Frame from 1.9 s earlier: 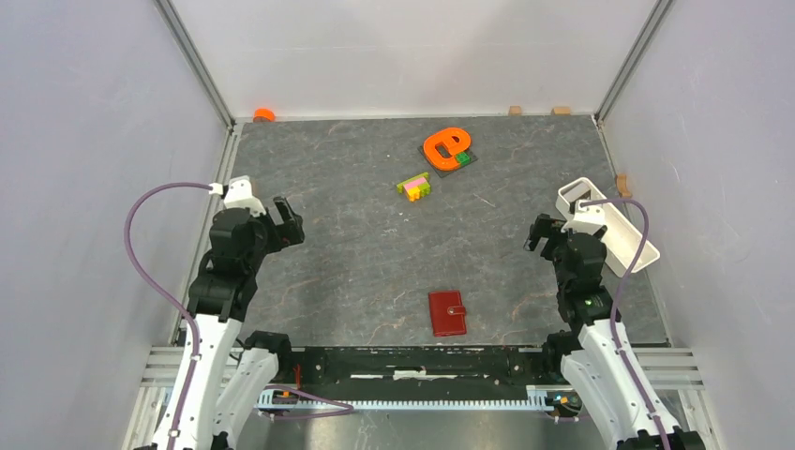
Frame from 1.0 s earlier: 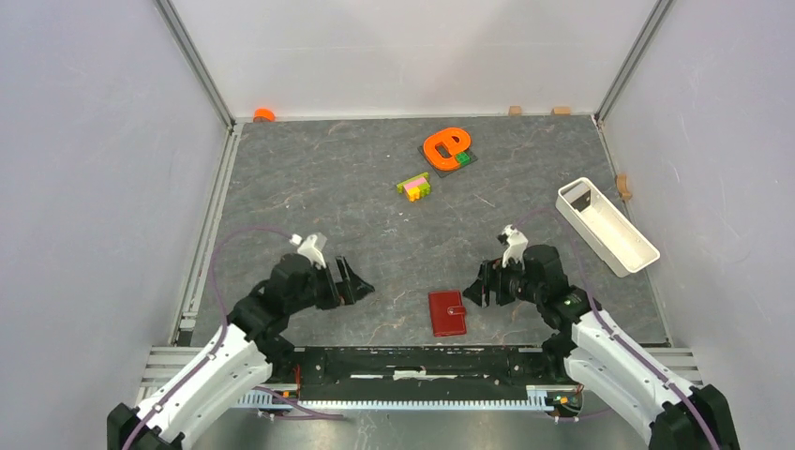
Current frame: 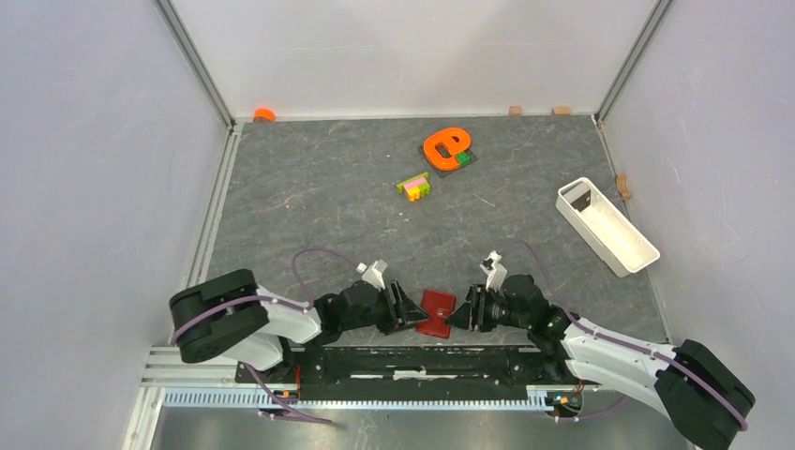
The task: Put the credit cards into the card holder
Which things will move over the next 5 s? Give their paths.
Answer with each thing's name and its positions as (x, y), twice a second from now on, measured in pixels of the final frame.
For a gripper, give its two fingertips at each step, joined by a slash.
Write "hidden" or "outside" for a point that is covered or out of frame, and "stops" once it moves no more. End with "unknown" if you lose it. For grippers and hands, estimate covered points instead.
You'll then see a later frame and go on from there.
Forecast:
red card holder: (436, 313) (438, 311) (445, 305) (443, 303) (439, 288) (436, 273) (426, 276) (416, 285) (415, 290) stops
robot's left gripper: (417, 322)/(429, 316) (429, 323)/(429, 323) (436, 315)/(436, 315) (430, 314)/(437, 318) (433, 312)/(437, 314) (435, 288)/(435, 288) (410, 281)/(410, 281) (410, 289)/(410, 289) (412, 295)/(412, 295) stops
robot's right gripper: (444, 322)/(452, 321) (443, 319)/(454, 317) (440, 293)/(459, 282) (443, 293)/(443, 293) (440, 296)/(440, 296) (440, 288)/(446, 276) (444, 273)/(455, 257) (429, 293)/(432, 278) (425, 303)/(429, 288) (422, 315)/(423, 301) (420, 320)/(419, 307)

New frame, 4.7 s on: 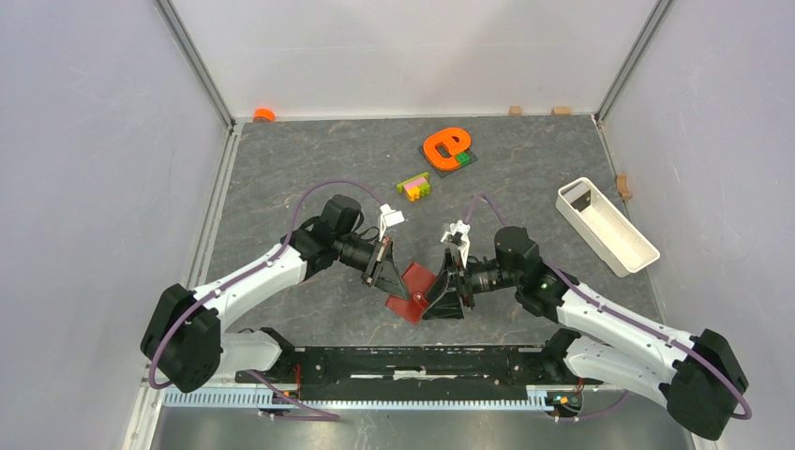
red card holder: (414, 292) (409, 290) (405, 288) (404, 294) (403, 301) (402, 305) (405, 302) (408, 296) stops
robot's left gripper: (409, 297)/(409, 297) (406, 300)/(406, 300) (407, 292)/(407, 292) (400, 303)/(400, 303) (401, 307)/(401, 307) (399, 310)/(399, 310) (390, 312)/(404, 310) (387, 296)/(413, 296) (388, 299)/(413, 299) (384, 298)/(403, 299) (383, 296)/(383, 296)
robot's right gripper: (421, 316)/(420, 303) (418, 322)/(417, 309) (412, 334)/(410, 321) (421, 309)/(436, 297) (424, 318)/(436, 313) (421, 314)/(430, 311) (427, 308)/(427, 308) (425, 295)/(425, 295) (425, 296)/(425, 296) (427, 297)/(427, 297) (447, 297)/(447, 297)

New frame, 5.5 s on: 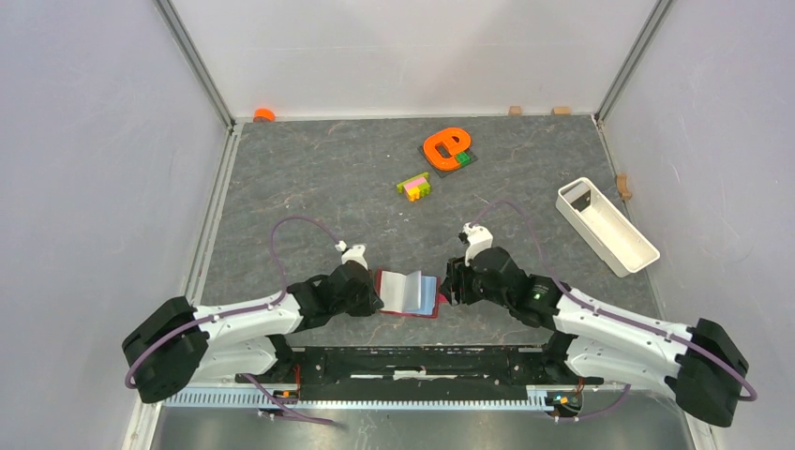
red card holder: (407, 293) (407, 295) (409, 296) (410, 297) (411, 297) (413, 297) (414, 296) (416, 286) (413, 280) stops
robot's left gripper: (381, 303)/(381, 303) (383, 305)/(383, 305) (384, 306)/(384, 306) (374, 307)/(389, 307) (368, 311)/(385, 310) (378, 306)/(389, 305) (387, 303)/(391, 303) (395, 291)/(395, 291) (394, 284)/(394, 284) stops
robot's right gripper: (439, 288)/(455, 282) (416, 293)/(429, 287) (407, 300)/(419, 295) (385, 295)/(398, 289) (381, 295)/(395, 291) (383, 292)/(396, 288) (391, 283)/(410, 275) (485, 211)/(521, 211) (555, 182)/(587, 195) (557, 178)/(586, 193) (558, 187)/(586, 204)

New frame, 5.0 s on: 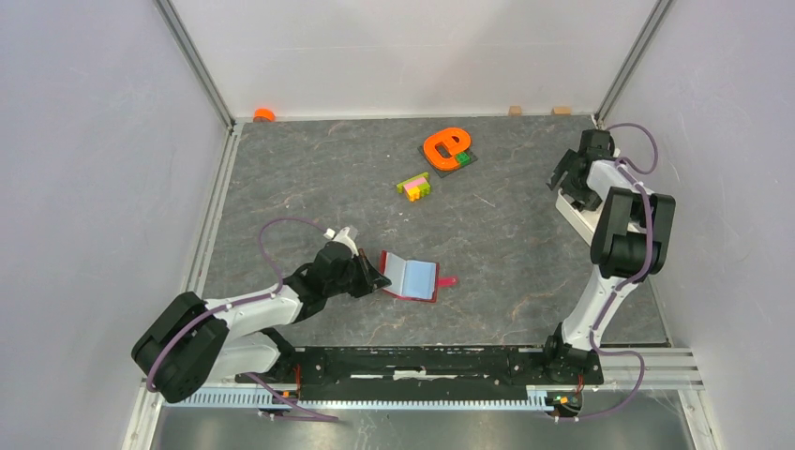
black credit card: (579, 201) (578, 200) (576, 197) (573, 194) (571, 191) (560, 196) (493, 231) (466, 248) (468, 253) (455, 262) (435, 269)
robot's left gripper: (389, 281)/(389, 281) (387, 279)/(387, 279) (387, 279)/(387, 279) (387, 280)/(387, 280) (386, 280)/(386, 280) (385, 283)/(385, 283) (372, 290)/(381, 288) (377, 260)/(393, 259) (422, 279)/(436, 281) (411, 286)/(425, 288) (402, 286)/(415, 288)
robot's right gripper: (557, 189)/(585, 205) (557, 186)/(583, 202) (563, 180)/(584, 192) (573, 183)/(578, 186) (580, 184)/(580, 184) (587, 181)/(587, 181) (493, 211)/(493, 211) (466, 246)/(466, 246) (472, 248)/(472, 248) (455, 260)/(455, 260) (433, 265)/(433, 265)

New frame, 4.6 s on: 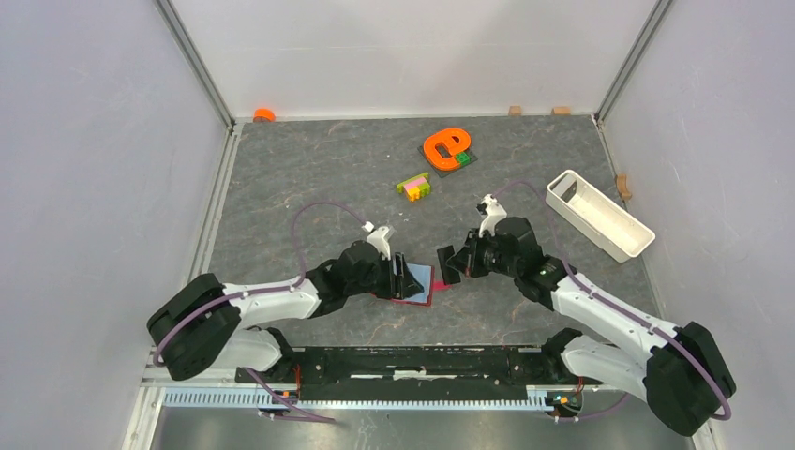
black credit card: (448, 265) (430, 270) (420, 272) (417, 273) (415, 273) (414, 273) (413, 272) (415, 275) (417, 279) (420, 282) (414, 280)
robot's left gripper: (409, 286)/(422, 288) (403, 284)/(415, 285) (409, 283)/(417, 283) (415, 280)/(420, 280) (418, 279)/(418, 279) (417, 280)/(417, 280) (413, 277)/(413, 277) (408, 277)/(408, 277) (418, 277)/(418, 277) (419, 288)/(419, 288) (412, 285)/(412, 285)
robot's right gripper: (448, 261)/(448, 261) (427, 265)/(427, 265) (420, 269)/(420, 269) (416, 271)/(416, 271) (417, 271)/(417, 271) (417, 274)/(433, 271) (432, 282)/(454, 278) (446, 284)/(448, 284) (448, 272)/(448, 272) (453, 273)/(453, 273) (457, 274)/(457, 274)

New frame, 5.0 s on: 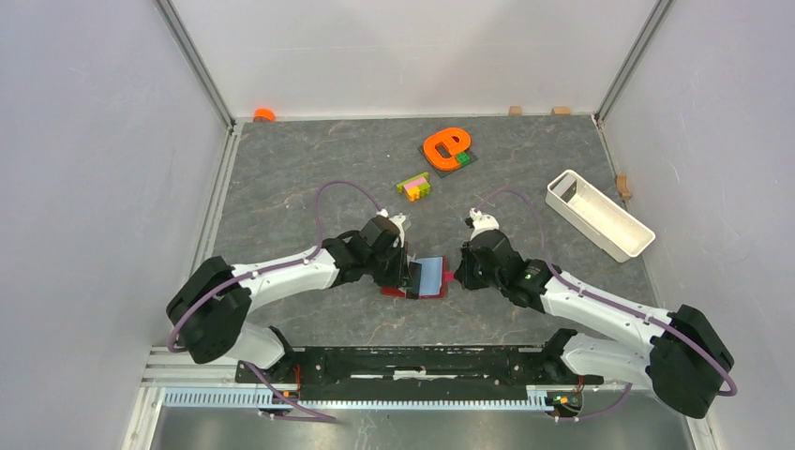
robot's right gripper: (457, 274)/(457, 274) (469, 285)/(469, 285) (469, 288)/(469, 288) stops

